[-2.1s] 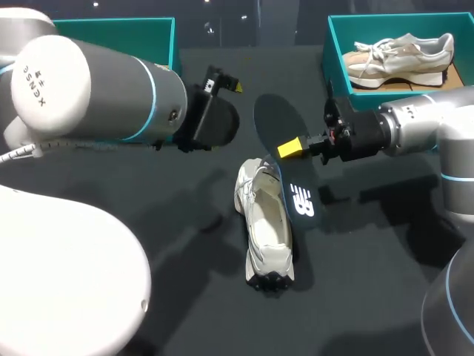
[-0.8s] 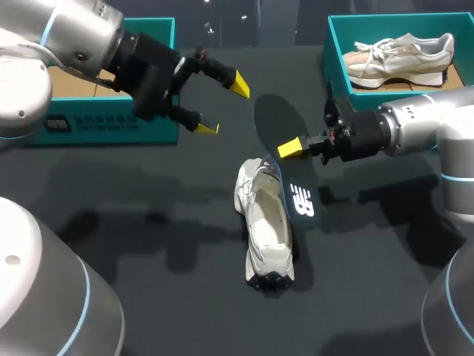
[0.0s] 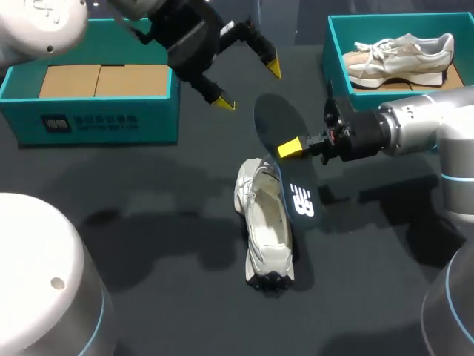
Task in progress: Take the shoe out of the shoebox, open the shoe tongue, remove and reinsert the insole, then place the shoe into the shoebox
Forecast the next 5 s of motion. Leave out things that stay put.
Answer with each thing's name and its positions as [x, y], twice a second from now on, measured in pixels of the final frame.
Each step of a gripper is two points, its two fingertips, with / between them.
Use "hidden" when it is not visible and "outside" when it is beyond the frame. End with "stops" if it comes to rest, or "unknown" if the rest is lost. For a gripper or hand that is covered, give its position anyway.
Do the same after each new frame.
black insole with white logo: [288, 159] [288, 159] [288, 159] [288, 159] [288, 159] [288, 159] [288, 159] [288, 159] [285, 159] [279, 161] [273, 163]
robot's left gripper: [277, 78]/[236, 106] [284, 81]/[237, 100] [294, 90]/[242, 97] [304, 83]/[252, 90] [290, 79]/[239, 96] [275, 80]/[231, 110] [261, 93]/[227, 127] [249, 104]/[228, 139] [244, 114]/[236, 148] [253, 119]/[251, 149] [261, 130]/[260, 143]
robot's right gripper: [278, 155]/[278, 156] [278, 155]/[278, 156] [278, 155]/[278, 156] [278, 155]/[278, 156] [278, 155]/[278, 156] [278, 155]/[278, 156] [278, 155]/[278, 156] [278, 155]/[278, 156] [274, 152]/[274, 154] [267, 154]/[267, 156] [263, 154]/[262, 156]

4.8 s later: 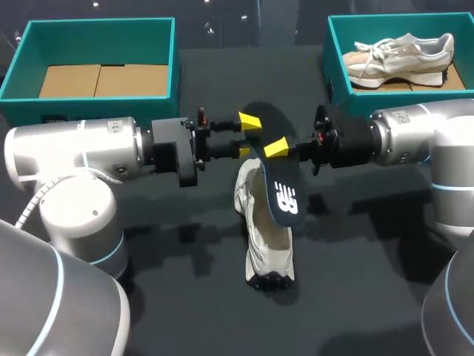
black insole with white logo: [275, 162] [271, 163] [268, 164] [259, 166] [245, 176] [242, 191] [244, 197] [245, 191] [252, 190] [255, 204] [258, 213]
robot's left gripper: [260, 127]/[258, 144] [263, 133]/[262, 143] [266, 139]/[266, 141] [258, 138]/[258, 140] [241, 152]/[241, 154] [229, 156]/[229, 158] [247, 173]/[246, 176] [248, 176]/[248, 179] [253, 184]/[252, 188] [254, 206]/[254, 209] [256, 215]/[256, 218]
robot's right gripper: [264, 154]/[264, 156] [258, 155]/[258, 156] [255, 155]/[255, 156] [282, 150]/[279, 166] [303, 145]/[299, 165] [312, 146]/[321, 161] [343, 185]/[350, 177] [353, 200]/[353, 175] [358, 227]/[356, 194] [337, 241]/[334, 208] [321, 251]/[316, 215]

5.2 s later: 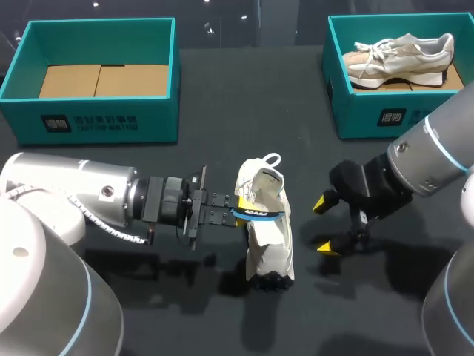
black insole with white logo: [258, 215] [260, 226] [259, 235] [260, 240] [263, 235] [266, 232] [266, 232] [267, 231] [271, 227] stops
robot's left gripper: [258, 215]/[258, 217] [261, 220]/[261, 223] [263, 230]/[262, 233] [267, 234]/[267, 237] [270, 231]/[270, 234] [273, 230]/[272, 232] [274, 233]/[273, 235] [268, 228]/[268, 231] [267, 224]/[267, 226] [272, 216]/[271, 230] [281, 216]/[280, 233]
robot's right gripper: [320, 253]/[316, 217] [307, 259]/[302, 223] [304, 264]/[300, 228] stops

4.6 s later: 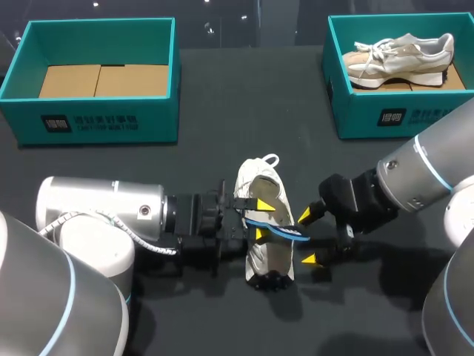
black insole with white logo: [275, 230] [273, 225] [270, 221] [270, 220] [271, 220] [270, 217] stops
robot's left gripper: [273, 214]/[272, 230] [283, 219]/[282, 233] [276, 223]/[276, 226] [279, 216]/[278, 228] [282, 222]/[280, 233] [274, 225]/[274, 228] [281, 217]/[279, 232] [282, 231]/[281, 233] [279, 227]/[278, 230] stops

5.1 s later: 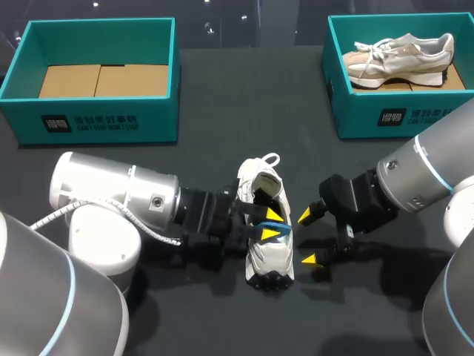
robot's left gripper: [280, 225]/[279, 232] [276, 223]/[270, 243] [260, 223]/[251, 243] [237, 215]/[224, 231] [192, 197]/[189, 198] [182, 191]/[182, 191] [197, 182]/[197, 182] [241, 197]/[241, 197] [261, 208]/[261, 208] [265, 230]/[265, 230] [267, 242]/[267, 242]
robot's right gripper: [305, 265]/[301, 229] [306, 263]/[302, 227] [333, 248]/[329, 213] [353, 244]/[348, 210] [353, 244]/[349, 210] [375, 237]/[373, 205] [393, 238]/[391, 206] stops

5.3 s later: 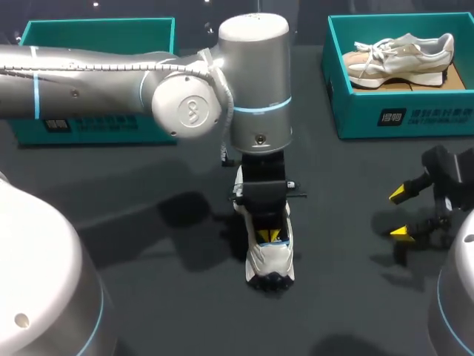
robot's left gripper: [269, 242]/[269, 242] [267, 236]/[267, 236] [270, 248]/[270, 248] [270, 253]/[270, 253] [275, 253]/[275, 253] [275, 256]/[275, 256] [274, 260]/[274, 260] [275, 254]/[275, 254] [276, 249]/[276, 249] [276, 260]/[276, 260] [271, 243]/[271, 243]

